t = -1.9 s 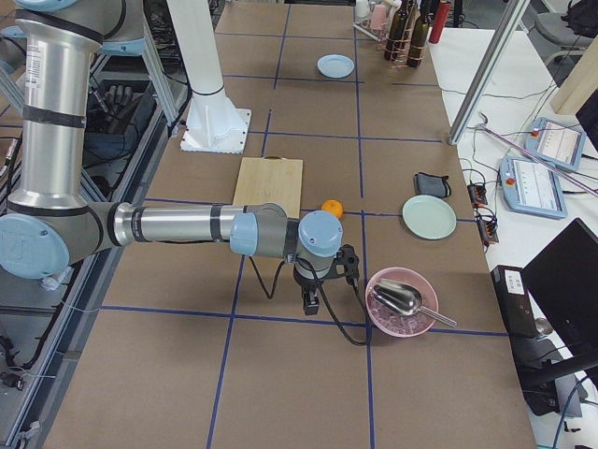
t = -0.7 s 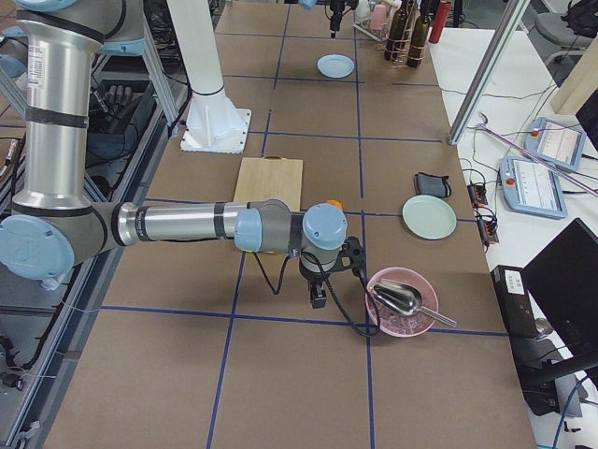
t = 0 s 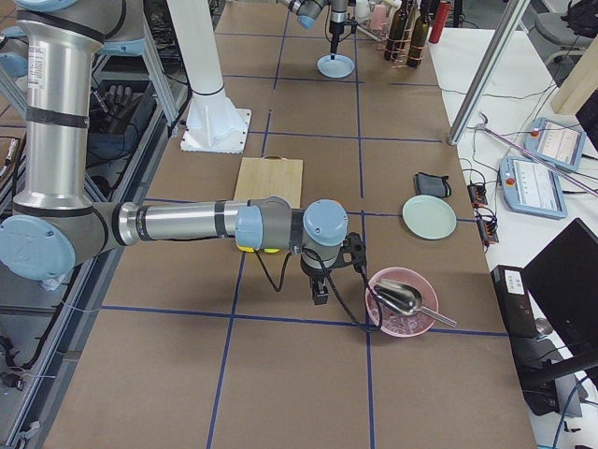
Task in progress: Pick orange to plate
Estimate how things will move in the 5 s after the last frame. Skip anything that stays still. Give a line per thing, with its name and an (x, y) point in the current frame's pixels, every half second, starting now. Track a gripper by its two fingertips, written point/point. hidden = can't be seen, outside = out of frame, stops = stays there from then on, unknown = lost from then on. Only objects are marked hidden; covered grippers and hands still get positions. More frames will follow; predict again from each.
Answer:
light blue plate: (335, 65) (332, 66) (332, 69) (328, 91) (324, 113) (321, 135) stops
robot's left gripper: (333, 53)/(331, 60) (332, 59)/(331, 61) (332, 60)/(332, 60) (330, 79)/(330, 79) (313, 120)/(313, 120) (315, 124)/(315, 124) (316, 122)/(317, 123) (314, 112)/(316, 115) (311, 104)/(314, 108) (310, 101)/(313, 104) (316, 88)/(318, 90)
robot's right gripper: (310, 264)/(316, 296) (310, 263)/(317, 295) (311, 259)/(318, 291) (311, 258)/(318, 290) (309, 261)/(316, 292) (309, 260)/(315, 292) (310, 252)/(316, 284) (312, 235)/(317, 266) (320, 207)/(322, 233) (323, 195)/(325, 217) (328, 196)/(329, 217)

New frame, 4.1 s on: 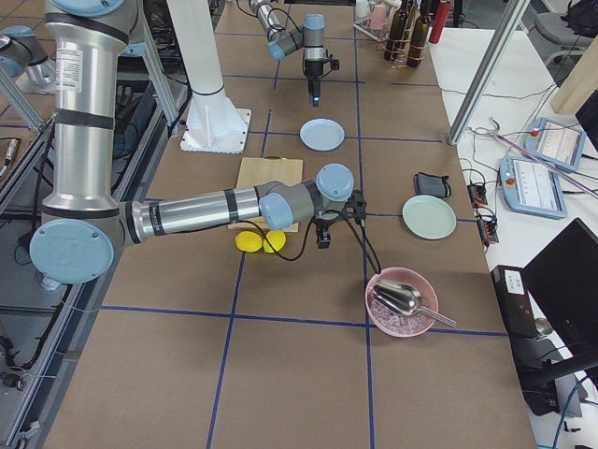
orange: hidden hidden hidden (332, 210) (332, 210) (329, 180) (326, 148) (324, 126) (323, 130) stops
robot's left gripper: (311, 104)/(314, 107) (311, 98)/(313, 101) (316, 88)/(318, 90) (317, 88)/(319, 90) (316, 88)/(318, 90) (315, 83)/(317, 84) (317, 76)/(316, 78) (321, 69)/(319, 72) stops
robot's right gripper: (322, 203)/(324, 228) (324, 195)/(325, 217) (328, 196)/(330, 217) (331, 199)/(333, 219) (332, 202)/(334, 221) (332, 177)/(333, 193) (327, 126)/(324, 141) (326, 123)/(323, 136) (324, 128)/(321, 141) (325, 124)/(321, 140) (332, 119)/(327, 137)

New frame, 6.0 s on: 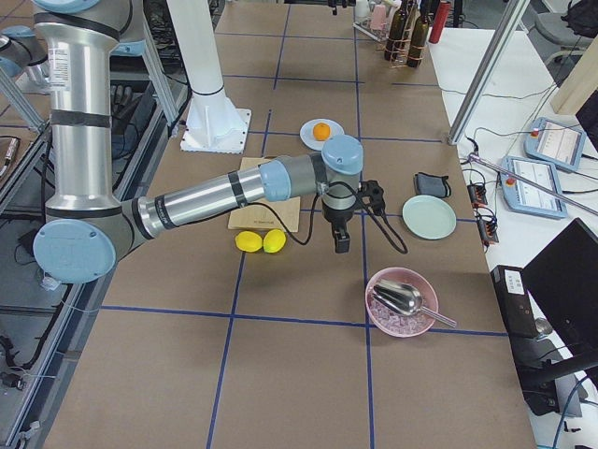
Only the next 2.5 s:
robot's left gripper: (343, 8)/(334, 15) outside outside outside/(324, 0) outside/(328, 2) outside/(330, 4)
robot's right gripper: (332, 226)/(339, 254) (312, 263)/(323, 294) (307, 272)/(316, 305) (308, 271)/(317, 303) (307, 270)/(316, 302) (305, 278)/(314, 310)

